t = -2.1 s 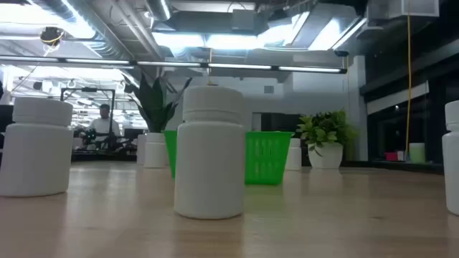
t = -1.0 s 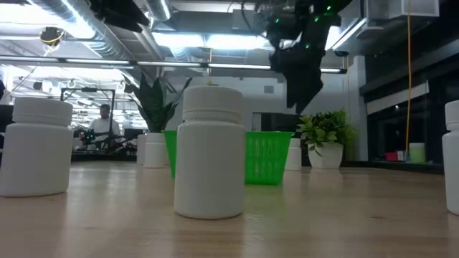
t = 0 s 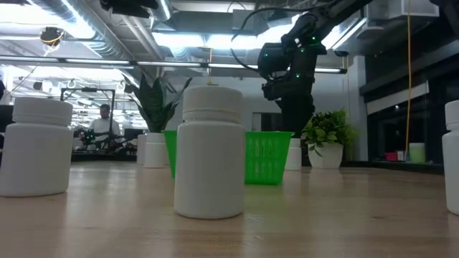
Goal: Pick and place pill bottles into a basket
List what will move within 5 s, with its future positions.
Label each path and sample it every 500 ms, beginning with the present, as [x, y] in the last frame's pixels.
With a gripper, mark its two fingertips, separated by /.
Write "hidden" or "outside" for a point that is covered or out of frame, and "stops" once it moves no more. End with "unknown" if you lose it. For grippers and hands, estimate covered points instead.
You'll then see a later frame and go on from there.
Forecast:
white pill bottle: [292, 154] [292, 154] [292, 154] [283, 145] [262, 121] [248, 61] [264, 56] [263, 81] [269, 111] [272, 128] [276, 143]
green plastic basket: [229, 158] [229, 158] [229, 158] [229, 158] [229, 158] [229, 158] [229, 158] [229, 158] [230, 158] [238, 158] [250, 158]
robot's left gripper: [150, 15]/[158, 6] [150, 15]/[158, 7] [150, 15]/[158, 7] [150, 15]/[158, 7] [150, 15]/[158, 7] [152, 15]/[158, 4] [160, 20]/[163, 10] [158, 21]/[164, 10] [162, 12]/[168, 1] stops
robot's right gripper: [285, 135]/[293, 138] [287, 144]/[294, 147] [289, 146]/[295, 148] [287, 146]/[291, 147] [268, 121]/[271, 126] [246, 39]/[249, 50] [271, 37]/[270, 49] [265, 70]/[264, 80] [275, 101]/[274, 107] [279, 121]/[279, 125] [284, 140]/[283, 142]

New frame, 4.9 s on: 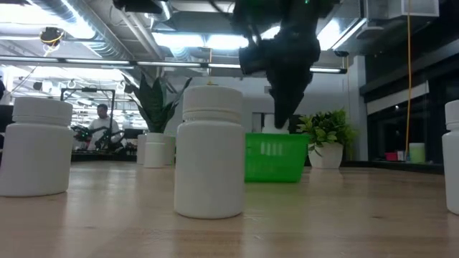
white pill bottle: [275, 141] [280, 152] stops
white pill bottle: [155, 150] [155, 150] [155, 150] [155, 150] [155, 150] [155, 150] [155, 150] [155, 150] [155, 150] [156, 146] [172, 125]
green plastic basket: [248, 158] [260, 158] [255, 158] stops
robot's left gripper: [162, 10]/outside [164, 9]/outside [164, 9]/outside [164, 9]/outside [163, 9]/outside [136, 63]/[134, 62] [157, 107]/[154, 108] [161, 131]/[161, 134] [162, 143]/[164, 144] [162, 144]/[163, 144] [184, 101]/[185, 96]
robot's right gripper: [279, 130]/[278, 133] [281, 143]/[281, 144] [283, 143]/[283, 145] [285, 144]/[286, 146] [268, 100]/[270, 106] [280, 10]/[291, 15] [295, 20]/[307, 29] [286, 7]/[295, 12] stops

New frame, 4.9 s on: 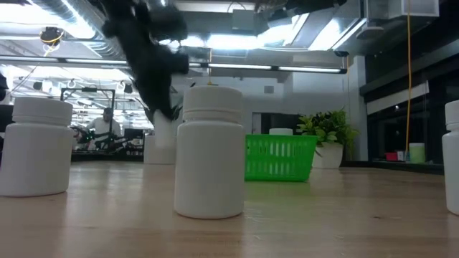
white pill bottle: [164, 129] [201, 110] [238, 91] [252, 90] [250, 118] [255, 128] [258, 138] [258, 144] [259, 148] stops
robot's left gripper: [173, 122]/[174, 119] [220, 29]/[220, 21] [256, 57]/[256, 50] [260, 85]/[261, 80] [256, 108]/[257, 104] [262, 121]/[262, 118] [266, 131]/[266, 128] [268, 133]/[269, 130] [271, 132]/[271, 129] [263, 110]/[263, 103] [206, 39]/[211, 32]
robot's right gripper: [285, 6]/[294, 12] [285, 6]/[294, 12] [298, 7]/[306, 12] outside outside/[322, 1] outside/[323, 3] outside/[324, 4] outside/[324, 4] outside/[324, 3] outside/[324, 4] [375, 1]/[360, 20]

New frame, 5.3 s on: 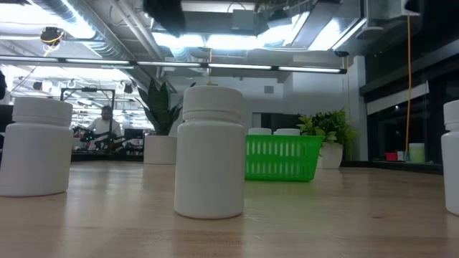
white pill bottle: [38, 147] [38, 147] [38, 147] [38, 147] [38, 147] [39, 147] [42, 146] [99, 107] [164, 81] [208, 81] [223, 96]
robot's left gripper: [179, 38]/[185, 34] [122, 77]/[102, 64] [98, 60]/[64, 41] [100, 91]/[80, 60] [49, 131]/[16, 109] [61, 140]/[29, 126] [56, 139]/[37, 131] [87, 111]/[78, 100] [191, 61]/[191, 51] [207, 75]/[208, 68] [224, 88]/[226, 82]
robot's right gripper: outside/[429, 31] [448, 41]/[435, 64] [344, 49]/[354, 58] [310, 13]/[317, 17] [309, 9]/[312, 11] [305, 6]/[310, 9] [304, 5]/[309, 9] [304, 5]/[308, 8] [304, 5]/[308, 8] [307, 8]/[311, 11] [307, 9]/[311, 11]

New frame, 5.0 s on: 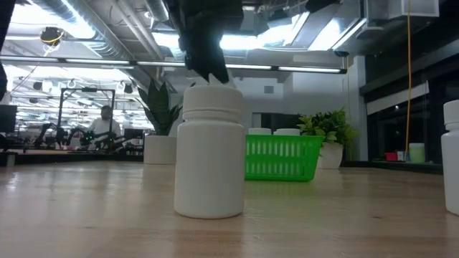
robot's left gripper: [224, 88]/[226, 82] [230, 109]/[232, 104] [230, 117]/[233, 113] [230, 126]/[232, 123] [233, 125]/[235, 122] [232, 134]/[234, 131] [235, 143]/[238, 139] [235, 140]/[240, 136] [238, 61]/[240, 44] [216, 1]/outside outside
robot's right gripper: [307, 9]/[311, 11] [307, 9]/[311, 11] [308, 9]/[311, 11] [308, 9]/[311, 11] [308, 9]/[311, 11] [308, 9]/[311, 11] [309, 10]/[312, 12] [309, 10]/[312, 12] [353, 13]/[343, 21] outside outside

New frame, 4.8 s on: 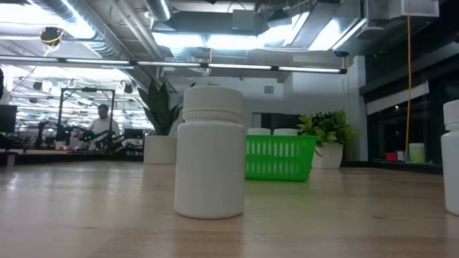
white pill bottle: hidden hidden hidden hidden hidden hidden hidden [307, 54] [286, 106] [287, 124] [286, 134]
robot's left gripper: [216, 1]/outside outside outside outside outside outside outside outside outside outside outside
robot's right gripper: outside outside outside outside outside outside [431, 108]/[423, 117] [307, 39]/[307, 50] [283, 95]/[282, 100] [283, 103]/[281, 107] [284, 124]/[282, 125]

